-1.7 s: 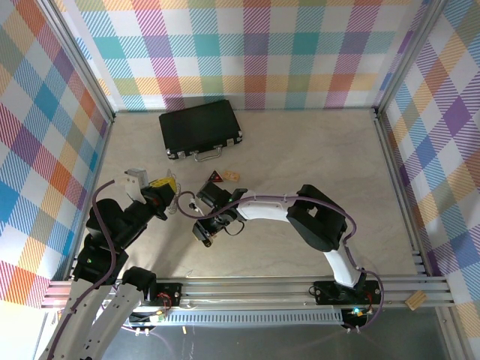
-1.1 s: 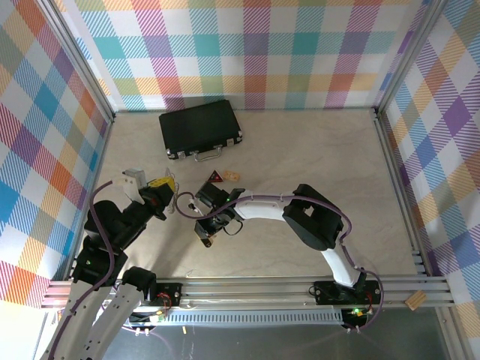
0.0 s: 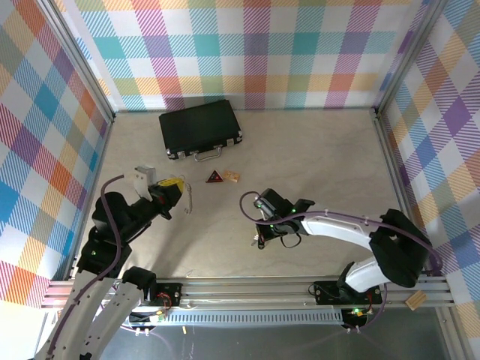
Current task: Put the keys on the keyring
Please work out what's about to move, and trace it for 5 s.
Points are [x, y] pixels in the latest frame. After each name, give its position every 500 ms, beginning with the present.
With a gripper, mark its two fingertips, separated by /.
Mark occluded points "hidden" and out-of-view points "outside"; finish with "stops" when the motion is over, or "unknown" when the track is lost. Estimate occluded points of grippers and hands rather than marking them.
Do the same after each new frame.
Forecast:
metal keyring holder with rings: [187, 195] [194, 196] [201, 196] [209, 197] [207, 198] stops
key with black tag: [259, 242] [263, 243] [268, 243] [271, 244] [271, 244] [271, 244] [270, 244] [269, 245] [270, 242] [271, 239] [272, 237]
robot's left gripper: [181, 180]/[181, 180] [190, 180]/[191, 180] [197, 180]/[197, 180] stops
robot's right gripper: [260, 232]/[261, 232] [275, 238]/[279, 237] [268, 234]/[281, 231] [269, 237]/[280, 234] [271, 238]/[277, 236] [273, 237]/[276, 236] [275, 237]/[277, 236] [274, 237]/[274, 236] [274, 235]/[275, 234] [273, 229]/[274, 228] [273, 223]/[288, 218]

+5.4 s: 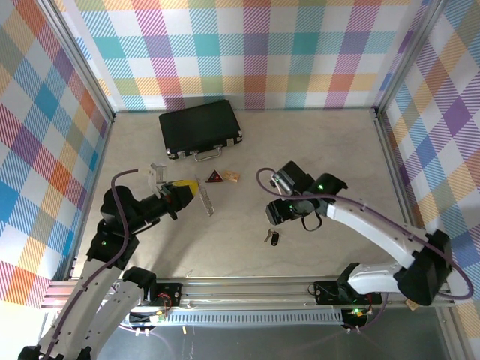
metal keyring holder with rings: [204, 196] [201, 200] [200, 204] stops
robot's right gripper: [273, 216]/[290, 208] [269, 231]/[281, 223] [268, 235]/[274, 229] [270, 233]/[275, 228] [272, 234]/[275, 231] [274, 231]/[276, 229] [276, 230]/[276, 230] [274, 232]/[274, 232] [269, 237]/[269, 236] [265, 238]/[272, 234] [259, 231]/[274, 225]

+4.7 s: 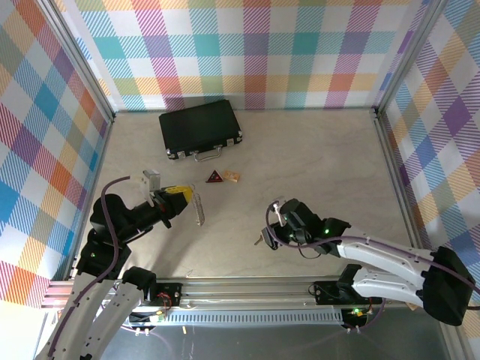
metal keyring holder with rings: [197, 205] [197, 206] [198, 206] [198, 206] [198, 207] [197, 207] [199, 206] [202, 204] [207, 218] [215, 226] [224, 232]
key with black tag: [266, 241] [266, 241] [266, 241] [266, 241] [266, 241] [266, 241] [265, 235] [250, 236] [243, 236] [241, 231] [240, 225]
robot's left gripper: [190, 188]/[191, 189] [189, 190]/[190, 190] [190, 191]/[190, 191] [190, 191]/[190, 191] [190, 191]/[190, 191] [190, 191]/[190, 191] [192, 190]/[192, 190] [197, 187]/[197, 187] [202, 199]/[202, 199] [218, 212]/[218, 212] [223, 219]/[223, 220]
robot's right gripper: [264, 232]/[277, 226] [262, 238]/[277, 232] [267, 239]/[278, 235] [264, 237]/[270, 235] [265, 237]/[269, 236] [267, 236]/[267, 236] [265, 230]/[265, 230] [252, 229]/[252, 229] [243, 235]/[243, 234] [251, 223]/[251, 222] [243, 218]/[243, 217]

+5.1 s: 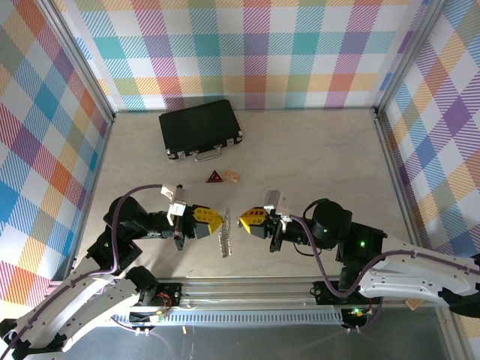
metal keyring holder with rings: [226, 233] [230, 234] [239, 238] [238, 236] [236, 241] [237, 239] [236, 240] stops
key with black tag: [240, 223] [244, 222] [249, 225] [248, 238] [243, 236] [243, 236] [243, 236] [241, 238] [240, 240] stops
robot's left gripper: [223, 219]/[223, 219] [225, 221]/[225, 222] [235, 229]/[235, 229] [235, 231]/[235, 231] [234, 231]/[234, 231] [235, 232]/[235, 233] stops
robot's right gripper: [242, 219]/[242, 218] [238, 216]/[238, 215] [252, 222]/[252, 221] [248, 234]/[249, 233] [245, 232]/[245, 231] [244, 231]/[245, 231] [244, 231]/[245, 230] [242, 232]/[242, 231] [241, 235]/[241, 234] [241, 239]/[241, 239] [246, 235]/[246, 234]

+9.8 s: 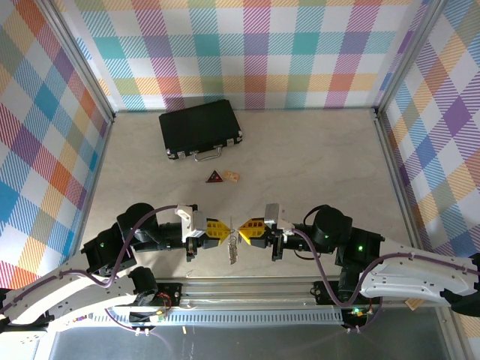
key with black tag: [239, 237] [237, 238] [238, 237] [238, 238] [236, 239] [236, 240] [237, 241] [237, 240] [236, 237] [240, 245] [240, 247]
robot's right gripper: [240, 231]/[240, 231] [237, 232]/[237, 231] [238, 232]/[238, 231] [237, 232]/[237, 231] [235, 234]/[236, 234] [236, 235]/[236, 234] [238, 236]/[238, 235] [238, 237]/[238, 236] [249, 240]/[251, 228] [241, 241]/[242, 230] [240, 240]/[241, 233]

